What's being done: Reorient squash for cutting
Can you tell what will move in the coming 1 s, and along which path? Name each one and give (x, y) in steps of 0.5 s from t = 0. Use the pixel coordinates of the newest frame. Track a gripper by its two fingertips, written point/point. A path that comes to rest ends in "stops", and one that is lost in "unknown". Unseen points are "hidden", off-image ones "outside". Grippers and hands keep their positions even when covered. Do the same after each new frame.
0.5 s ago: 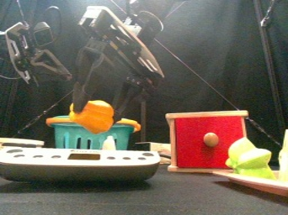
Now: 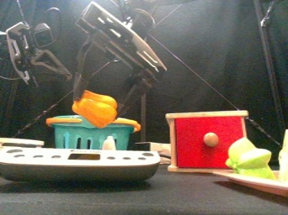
orange toy squash: (95, 109) (107, 132) (106, 134)
robot's right gripper: (78, 91)/(114, 111) (89, 118)/(126, 132) (85, 120)/(124, 134)

